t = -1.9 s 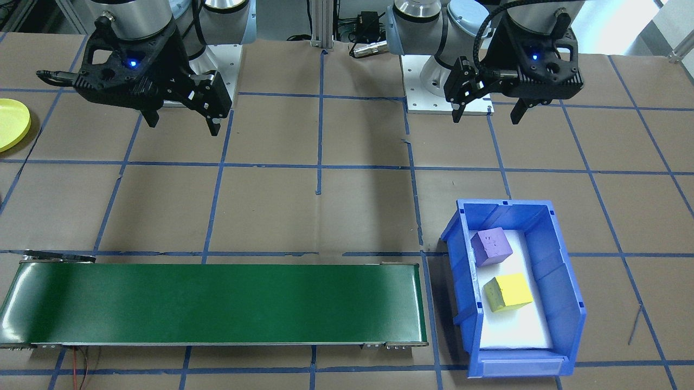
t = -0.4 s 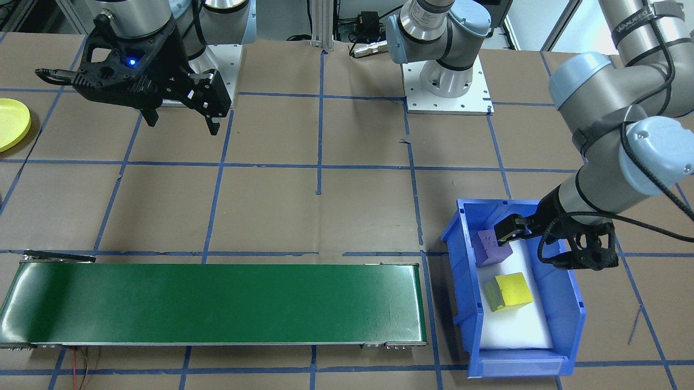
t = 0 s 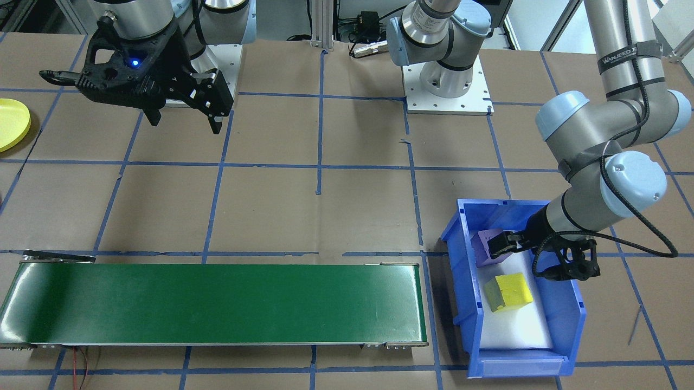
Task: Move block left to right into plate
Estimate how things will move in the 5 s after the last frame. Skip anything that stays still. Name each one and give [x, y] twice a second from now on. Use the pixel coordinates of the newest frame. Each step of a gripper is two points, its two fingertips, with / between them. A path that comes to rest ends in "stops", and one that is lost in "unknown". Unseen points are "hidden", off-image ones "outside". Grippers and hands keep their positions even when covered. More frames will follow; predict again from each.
purple block: [491, 246] [491, 246] [495, 245] [501, 243] [507, 241] [468, 256] [408, 279] [393, 288] [380, 292] [366, 291] [352, 290]
robot's left gripper: [532, 251]/[493, 255] [512, 249]/[479, 254] [490, 253]/[485, 254] [514, 248]/[509, 249] [532, 240]/[525, 241] [464, 254]/[456, 254] [407, 276]/[399, 276] [414, 292]/[375, 289] [414, 290]/[369, 286] [460, 275]/[411, 275] [534, 273]/[491, 282]
robot's right gripper: [216, 129]/[159, 122] [218, 117]/[160, 113] [219, 108]/[160, 106] [216, 113]/[158, 111] [216, 114]/[158, 112] [217, 118]/[159, 116] stops

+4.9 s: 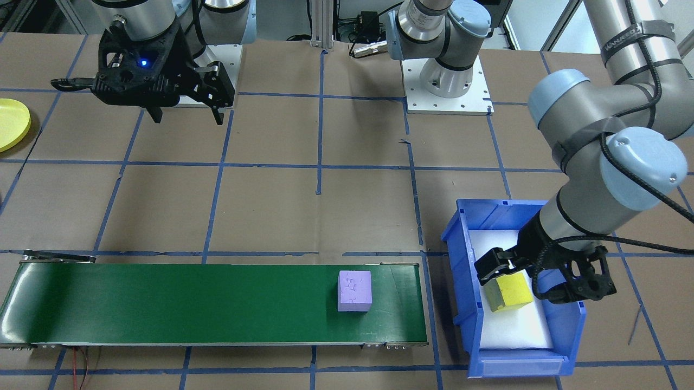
purple block: [355, 290] [337, 291] [320, 291] [303, 291] [285, 291] [268, 291] [251, 291] [234, 291] [217, 291] [200, 291] [183, 291]
yellow block: [507, 291] [507, 291] [507, 291] [506, 290] [498, 273] [489, 256] [459, 263] [425, 277] [390, 290] [379, 292] [362, 292]
robot's left gripper: [526, 273]/[482, 281] [540, 284]/[501, 294] [523, 287]/[493, 295] [507, 295]/[503, 296] [520, 285]/[515, 286] [502, 253]/[496, 254] [428, 258]/[421, 258] [397, 286]/[387, 286] [409, 288]/[366, 285] [417, 282]/[370, 277] [461, 222]/[409, 219]
robot's right gripper: [219, 121]/[161, 119] [218, 121]/[161, 119] [218, 121]/[161, 119] [218, 121]/[161, 119] [210, 138]/[152, 135] [163, 205]/[108, 199] [134, 258]/[83, 254] [136, 255]/[88, 253] [132, 259]/[84, 257] [129, 272]/[80, 272] [148, 290]/[104, 287]

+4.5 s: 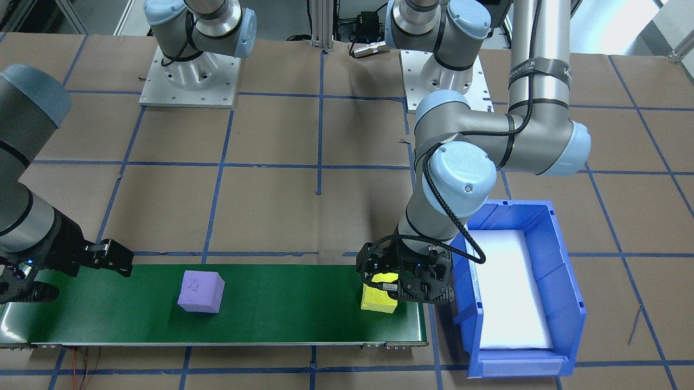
purple block: [201, 291] [184, 291] [167, 291] [150, 291] [136, 291] [122, 290] hidden hidden hidden hidden hidden
yellow block: [380, 292] [363, 292] [347, 292] [330, 291] [314, 291] [298, 291] [282, 291] [265, 291] [248, 291] [231, 291] [213, 292]
robot's left gripper: [416, 283]/[370, 278] [458, 225]/[406, 222] [506, 131]/[451, 132] [512, 121]/[456, 118] [526, 123]/[469, 120] stops
robot's right gripper: [129, 272]/[80, 272] [147, 289]/[104, 287] [163, 294]/[122, 290] [168, 295]/[127, 294] [165, 294]/[127, 294] [142, 294]/[126, 294] [74, 288]/[59, 288] outside outside outside outside

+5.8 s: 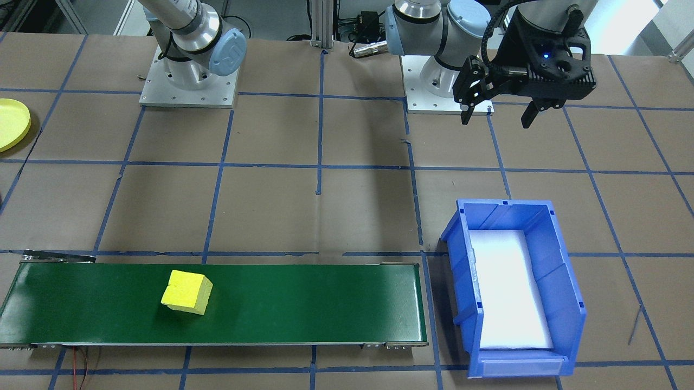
yellow block: [186, 291] [169, 291] [152, 291] [135, 293] [118, 294] hidden hidden hidden hidden hidden hidden
robot's right gripper: outside [65, 285]/[20, 281] [117, 300]/[75, 294] [139, 298]/[101, 293] [140, 294]/[116, 291] [105, 294]/[83, 292] outside outside outside outside outside

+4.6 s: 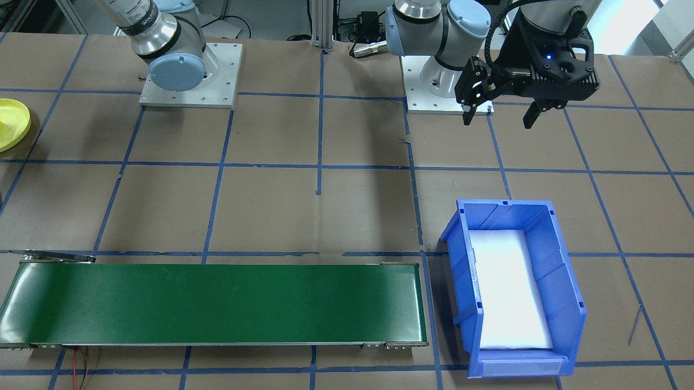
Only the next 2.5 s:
robot's right gripper: outside outside outside outside [49, 98]/outside [174, 102]/[116, 95]

